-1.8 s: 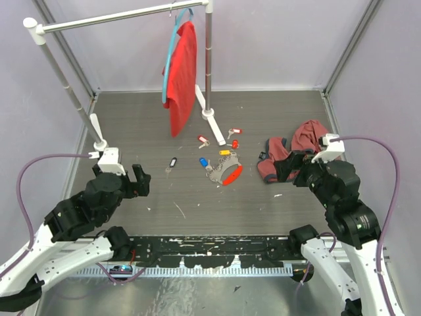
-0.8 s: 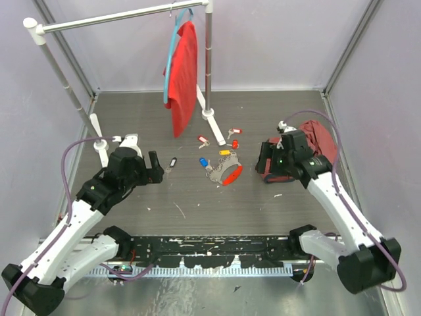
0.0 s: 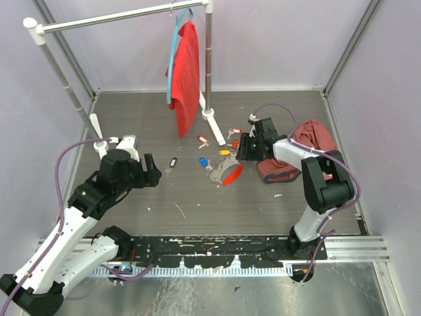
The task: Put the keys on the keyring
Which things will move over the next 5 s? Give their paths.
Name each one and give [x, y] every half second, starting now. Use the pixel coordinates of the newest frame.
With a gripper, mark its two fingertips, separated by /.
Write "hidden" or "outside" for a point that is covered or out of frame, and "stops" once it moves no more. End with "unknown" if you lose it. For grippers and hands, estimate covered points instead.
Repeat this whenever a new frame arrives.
metal keyring holder with red handle: [225, 170] [225, 169] [233, 159] [231, 155] [239, 156] [224, 173] [207, 175] [204, 173] stops
key with blue tag: [205, 163] [205, 163] [204, 156] [203, 151] stops
robot's left gripper: [141, 173]/[160, 172] [139, 173]/[158, 173] [137, 168]/[159, 169] [145, 149]/[166, 154] [157, 132]/[176, 144] [165, 130]/[181, 147] [179, 136]/[183, 150] [186, 144]/[186, 154] [194, 150]/[194, 159] [200, 148]/[199, 158] [204, 152]/[204, 156]
robot's right gripper: [237, 158]/[246, 159] [237, 157]/[239, 157] [234, 147]/[234, 147] [237, 139]/[237, 139] [240, 137]/[240, 137] [222, 157]/[222, 157] [208, 163]/[208, 163] [208, 154]/[208, 154] [206, 153]/[206, 153] stops

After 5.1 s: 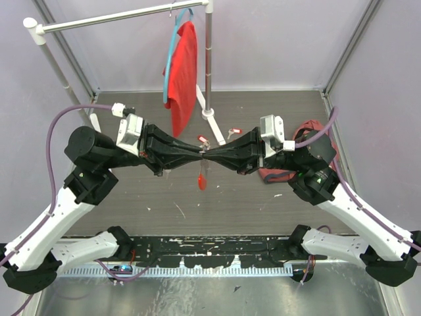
metal keyring holder with red handle: [203, 171] [199, 178] [205, 174] [210, 172] [205, 173] [203, 176] [201, 179] [204, 172] [213, 177] [242, 187] [231, 182]
robot's left gripper: [204, 153]/[204, 153] [203, 155]/[203, 155] [204, 154]/[204, 154] [205, 157]/[205, 157] [198, 149]/[198, 149] [200, 149]/[200, 149] [202, 150]/[202, 150] [203, 150]/[203, 150] [196, 152]/[195, 166] [196, 146]/[198, 168] [205, 149]/[209, 170]
robot's right gripper: [203, 154]/[203, 154] [206, 161]/[206, 153] [218, 160]/[220, 148] [213, 163]/[214, 153] [215, 162]/[215, 151] [210, 160]/[210, 149] [206, 158]/[206, 149] [205, 154]/[205, 154] [213, 161]/[213, 161] [236, 158]/[236, 158] [230, 164]/[230, 164]

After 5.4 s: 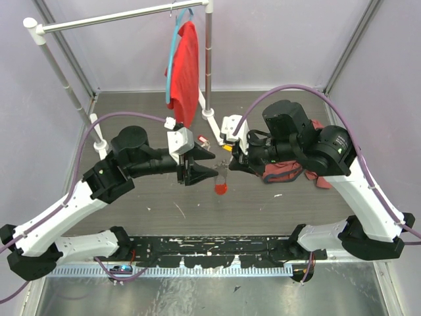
metal keyring holder with red handle: [221, 178] [221, 182] [228, 185] [224, 179] [224, 179] [219, 183] [213, 185] [213, 184] [220, 180] [224, 182] [223, 186]
robot's left gripper: [216, 158]/[219, 172] [223, 166]/[224, 172] [226, 170]/[226, 170] [223, 167]/[223, 167] [215, 164]/[215, 164] [217, 167]/[217, 167] [218, 167]/[218, 167] [219, 167]/[219, 167] [207, 157]/[209, 171] [208, 159]/[210, 172] [210, 166]/[210, 178]
robot's right gripper: [230, 168]/[230, 168] [227, 168]/[227, 168] [227, 170]/[227, 170] [228, 169]/[229, 161] [226, 170]/[227, 162] [223, 170]/[223, 162] [219, 168]/[219, 163] [219, 166]/[219, 166] [222, 163]/[222, 163] [227, 165]/[227, 165] [226, 169]/[226, 169]

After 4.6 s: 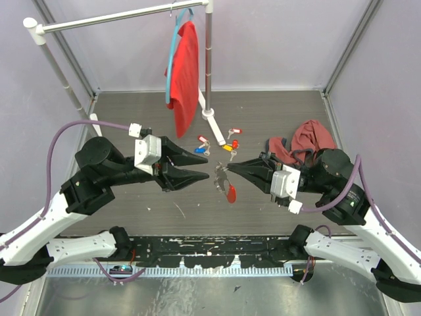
metal keyring holder with red handle: [225, 183] [222, 187] [219, 173] [225, 179] [226, 180] [224, 178] [224, 177] [223, 177] [222, 178] [219, 176] [210, 171]
robot's left gripper: [209, 162]/[210, 174] [210, 163]/[212, 177] [213, 161]/[217, 179] [217, 165]/[220, 174] [216, 157]/[219, 163] [219, 161]/[223, 170] [224, 163]/[227, 170] [224, 162]/[225, 164] [224, 163]/[224, 163] [220, 160]/[220, 160] [191, 150]/[191, 150]
robot's right gripper: [227, 166]/[227, 166] [224, 167]/[224, 167] [225, 159]/[225, 159] [228, 159]/[228, 159] [227, 161]/[227, 161] [227, 160]/[227, 160] [227, 160]/[227, 160] [227, 161]/[227, 161] [227, 166]/[227, 161] [237, 166]/[238, 159] [232, 154]/[238, 147]

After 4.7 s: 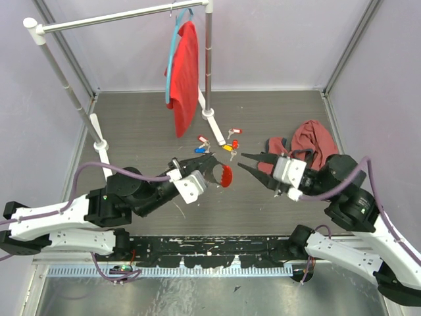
metal keyring holder with red handle: [216, 173] [204, 170] [191, 167] [182, 165] [184, 167] [184, 166] [183, 170] [184, 169] [188, 168] [204, 174] [220, 181]
key with yellow tag: [230, 151] [230, 151] [230, 151] [230, 151] [230, 151] [230, 151] [230, 151] [232, 149] [236, 147] [248, 150] [259, 152]
robot's left gripper: [213, 154]/[213, 154] [180, 150]/[180, 150] [176, 149]/[176, 149] [180, 152]/[180, 152] [181, 153]/[181, 153] [181, 153]/[181, 153] [181, 153]/[181, 153] [181, 153]/[181, 153] [181, 154]/[181, 154] [189, 156]/[189, 156] [218, 162]/[218, 162]
robot's right gripper: [237, 161]/[240, 153] [223, 160]/[230, 154] [234, 152]/[243, 151] [238, 154]/[244, 154] [235, 152]/[240, 152] [233, 150]/[237, 150] [233, 149]/[235, 149] [234, 149]/[234, 149] [237, 143]/[237, 143] [242, 141]/[242, 141] [261, 148]/[261, 148]

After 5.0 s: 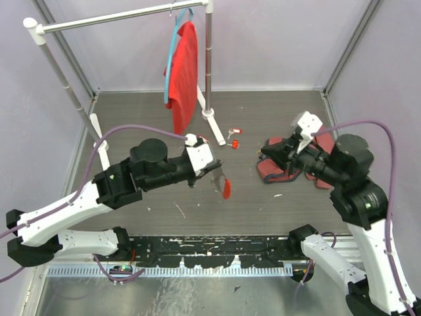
metal keyring holder with red handle: [221, 182] [230, 177] [236, 175] [244, 171] [240, 171] [241, 173] [243, 174] [244, 174] [244, 174] [242, 175] [239, 176]
key with yellow tag: [260, 152] [255, 161] [250, 165] [246, 163] stops
robot's left gripper: [221, 163]/[221, 163] [235, 158]/[235, 158] [236, 159]/[236, 159] [240, 154]/[240, 154] [240, 155]/[240, 155] [241, 157]/[241, 157] [243, 158]/[243, 158] [245, 160]/[245, 160] [243, 158]/[243, 158] stops
robot's right gripper: [262, 148]/[262, 148] [259, 158]/[259, 158] [251, 160]/[251, 160] [249, 158]/[249, 158] [248, 157]/[248, 157] [246, 157]/[246, 157] [247, 156]/[247, 156] [249, 154]/[249, 154] stops

